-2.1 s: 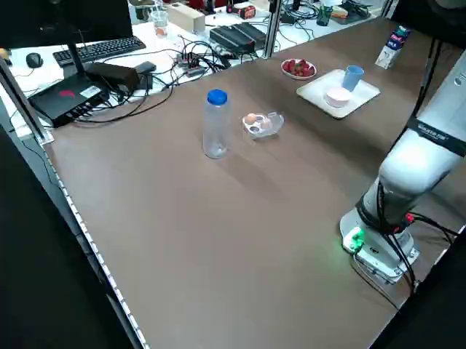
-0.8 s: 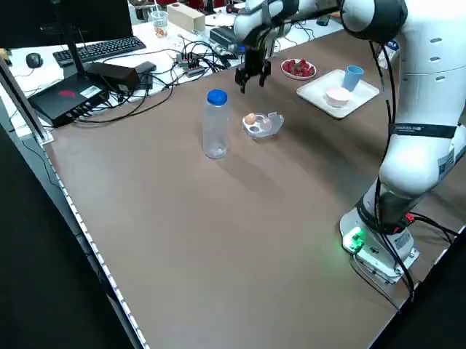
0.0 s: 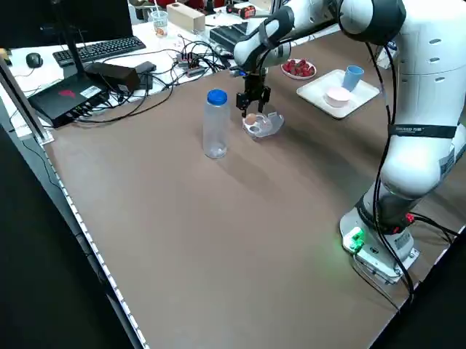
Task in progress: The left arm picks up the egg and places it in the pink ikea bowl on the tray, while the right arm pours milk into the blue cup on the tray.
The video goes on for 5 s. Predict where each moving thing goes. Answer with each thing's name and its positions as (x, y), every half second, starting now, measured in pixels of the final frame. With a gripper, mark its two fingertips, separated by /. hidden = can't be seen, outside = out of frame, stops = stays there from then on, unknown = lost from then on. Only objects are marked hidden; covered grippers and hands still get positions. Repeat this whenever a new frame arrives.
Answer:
brown egg: (250, 119) (250, 119) (251, 119) (251, 119) (251, 119) (251, 119) (251, 119) (251, 119) (249, 111) (267, 98) (299, 80)
left gripper: (244, 117)/(261, 112) (246, 121)/(261, 116) (246, 122)/(260, 118) (246, 123)/(259, 118) (246, 123)/(258, 119) (246, 123)/(258, 119) (245, 123)/(257, 119) (246, 122)/(257, 119) (244, 116)/(254, 112) (263, 102)/(272, 98) (297, 84)/(303, 79)

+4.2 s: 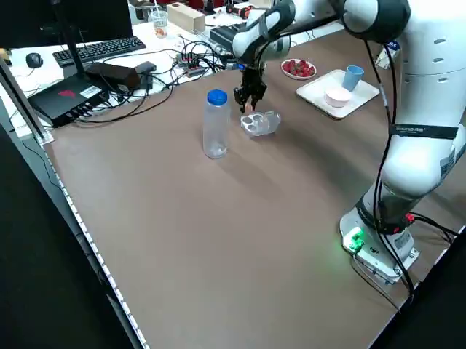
brown egg: (248, 108) (280, 91) (312, 73) (339, 62) (344, 79) (338, 88) (334, 92) (333, 94) stops
blue and white milk carton: (392, 47) (392, 47) (392, 47) (392, 47) (392, 47) (392, 47) (392, 47) (391, 48) (391, 41) (392, 28) (391, 21)
left gripper: (242, 113)/(253, 110) (276, 95)/(284, 91) (310, 77)/(315, 72) (338, 66)/(341, 60) (345, 81)/(345, 75) (340, 88)/(338, 81) (333, 87)/(333, 80) (328, 84)/(329, 76) (311, 73)/(317, 67) (285, 57)/(299, 52) (270, 44)/(289, 40)
right gripper: outside outside outside (404, 46)/(389, 37) (402, 50)/(386, 41) (400, 50)/(387, 42) (399, 50)/(387, 43) (399, 50)/(386, 43) (398, 43)/(386, 36) (399, 30)/(386, 24) (398, 23)/(386, 17)

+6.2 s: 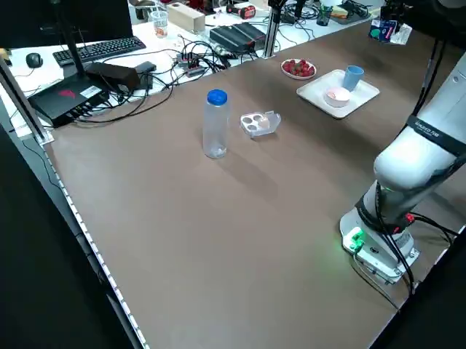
blue and white milk carton: (390, 32) (388, 36) (387, 40) (387, 44) (386, 46) (386, 42) (386, 38) (390, 31) (393, 25) (394, 28) (394, 34)
left gripper: (276, 23)/(297, 20) (276, 24)/(297, 20) (276, 24)/(297, 21) (276, 25)/(296, 21) (275, 25)/(296, 22) (273, 27)/(294, 23) (271, 28)/(292, 25) (269, 30)/(290, 27) (270, 30)/(291, 27) (274, 26)/(296, 23) (277, 23)/(298, 19)
right gripper: (390, 33)/(386, 25) (390, 37)/(385, 28) (391, 41)/(385, 32) (391, 45)/(384, 35) (390, 47)/(384, 38) (391, 44)/(384, 35) (391, 40)/(384, 31) (394, 33)/(387, 24) (399, 26)/(390, 18) (402, 28)/(390, 21) (404, 34)/(389, 27)

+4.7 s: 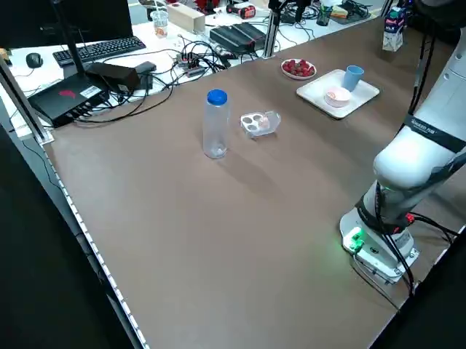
blue and white milk carton: (394, 29) (394, 37) (393, 46) (394, 47) stops
left gripper: (276, 25)/(298, 22) (277, 21)/(299, 17) (278, 17)/(299, 13) (276, 16)/(297, 12) (274, 16)/(296, 12) (272, 16)/(294, 11) (270, 17)/(292, 13) (268, 19)/(291, 14) (267, 20)/(289, 16) stops
right gripper: (404, 29)/(390, 22) (403, 38)/(389, 31) (403, 47)/(389, 40) (404, 48)/(389, 40) (405, 49)/(389, 41) (407, 48)/(389, 39) (409, 38)/(392, 30) (410, 28)/(395, 21) outside outside outside

